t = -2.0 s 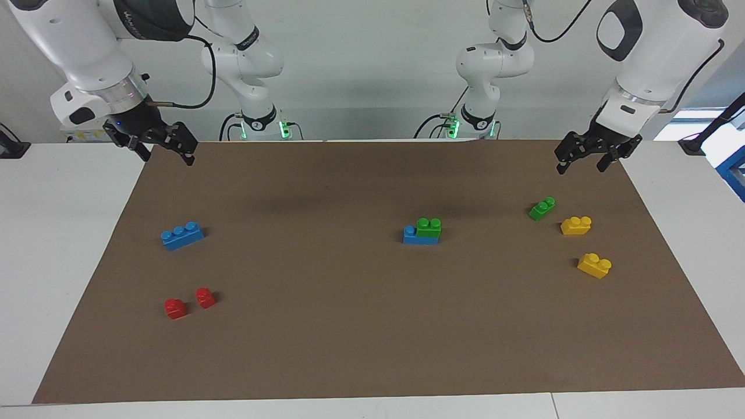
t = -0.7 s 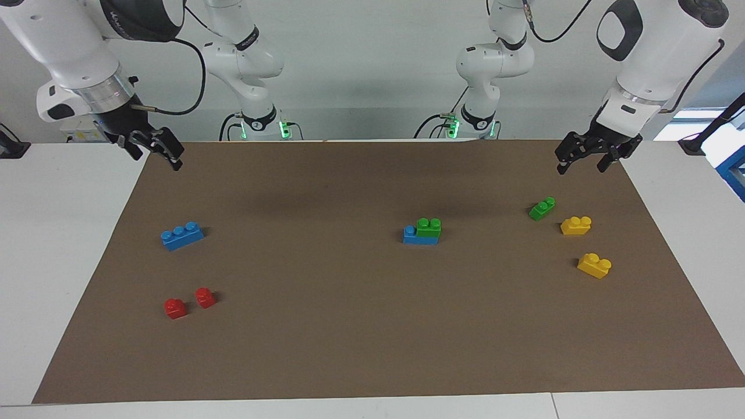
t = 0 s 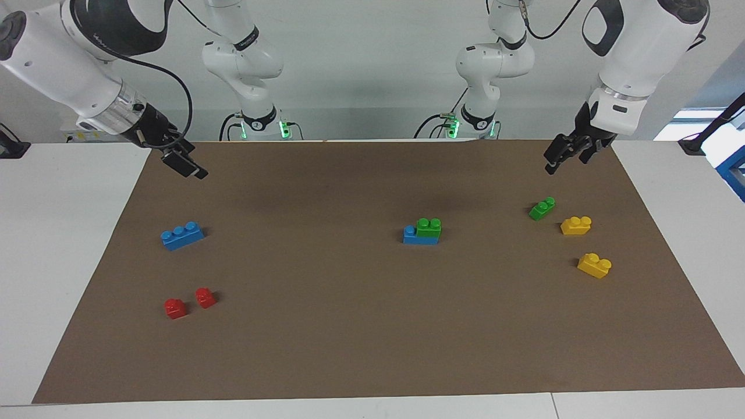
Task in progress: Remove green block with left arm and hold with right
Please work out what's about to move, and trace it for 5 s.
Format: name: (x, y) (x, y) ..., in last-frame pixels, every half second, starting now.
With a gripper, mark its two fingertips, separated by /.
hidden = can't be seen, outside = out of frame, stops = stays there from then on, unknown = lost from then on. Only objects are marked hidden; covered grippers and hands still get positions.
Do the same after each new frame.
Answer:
robot's left gripper: (553, 170)/(585, 160) (533, 179)/(550, 158) (501, 186)/(501, 160) (485, 192)/(483, 164) (467, 211)/(464, 182) (456, 226)/(453, 197) (454, 238)/(449, 209) (447, 238)/(441, 210) (442, 235)/(436, 207) (438, 231)/(431, 203) (435, 234)/(428, 207)
robot's right gripper: (194, 154)/(207, 177) (222, 165)/(230, 192) (246, 173)/(249, 203) (264, 184)/(267, 214) (289, 189)/(291, 220) (304, 195)/(306, 226) (326, 202)/(327, 232) (353, 212)/(354, 241) (378, 216)/(377, 244) (390, 216)/(389, 243) (398, 214)/(398, 240)

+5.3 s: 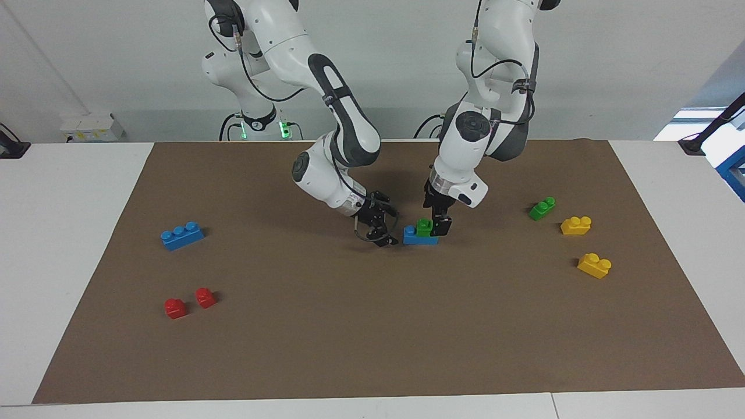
green block: (428, 228) (428, 228) (428, 228) (428, 228) (428, 228) (430, 226) (432, 225) (432, 225) (435, 222) (456, 215) (497, 217)
robot's left gripper: (435, 234)/(428, 208) (436, 234)/(429, 208) (436, 234)/(429, 208) (436, 235)/(429, 208) (436, 235)/(429, 208) (437, 235)/(430, 209) (438, 235)/(431, 209) (438, 232)/(433, 215) (437, 231)/(435, 221) (458, 218)/(455, 208) (506, 224)/(504, 214)
robot's right gripper: (401, 215)/(400, 241) (409, 214)/(408, 240) (412, 215)/(411, 241) (413, 217)/(411, 242) (413, 219)/(412, 242) (416, 226)/(416, 235) stops

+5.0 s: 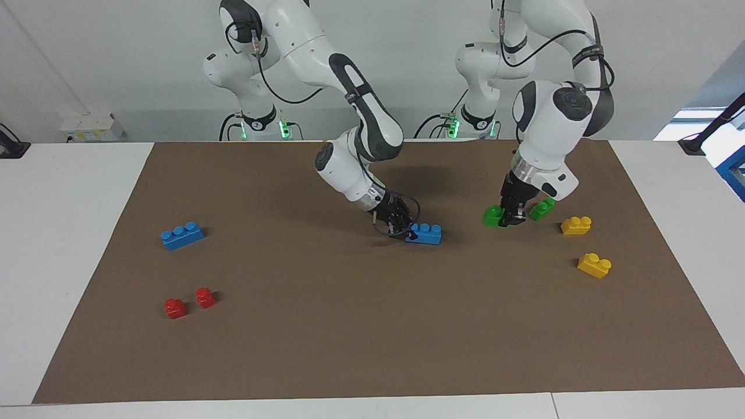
green block: (496, 216) (530, 232) (538, 245) (538, 252) stops
long blue block: (424, 234) (409, 239) (353, 239) (276, 237) (239, 239) (227, 247) (222, 250) stops
robot's left gripper: (504, 224)/(503, 214) (546, 238)/(545, 227) (545, 256)/(547, 246) (544, 259)/(548, 250) (542, 264)/(551, 245) (554, 253)/(564, 230) (570, 221)/(594, 204) (572, 191)/(606, 182) (570, 166)/(608, 162) (562, 163)/(600, 159) (564, 159)/(601, 155)
robot's right gripper: (417, 227)/(417, 236) (410, 230)/(411, 239) (342, 236)/(344, 247) (262, 235)/(263, 245) (230, 238)/(231, 248) (222, 248)/(224, 257) (220, 250)/(222, 258) (219, 250)/(221, 259) (220, 251)/(223, 260) (220, 242)/(227, 266) (210, 233)/(218, 257)

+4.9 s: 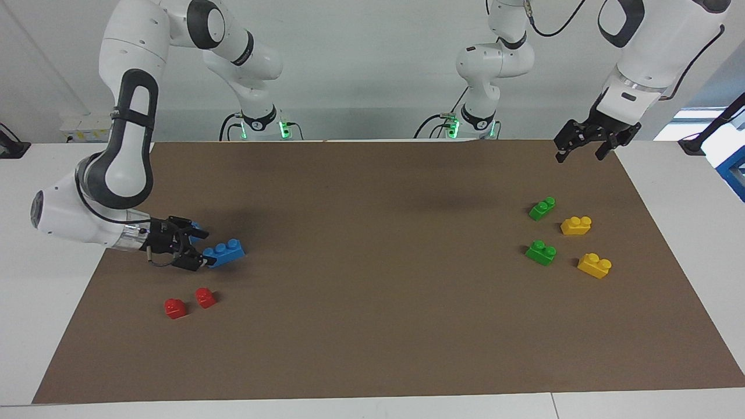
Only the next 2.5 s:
robot's right gripper: (213, 236)/(220, 260) (204, 223)/(218, 245) (196, 194)/(221, 208) (194, 166)/(231, 170) (189, 151)/(230, 147) (165, 159)/(207, 154)

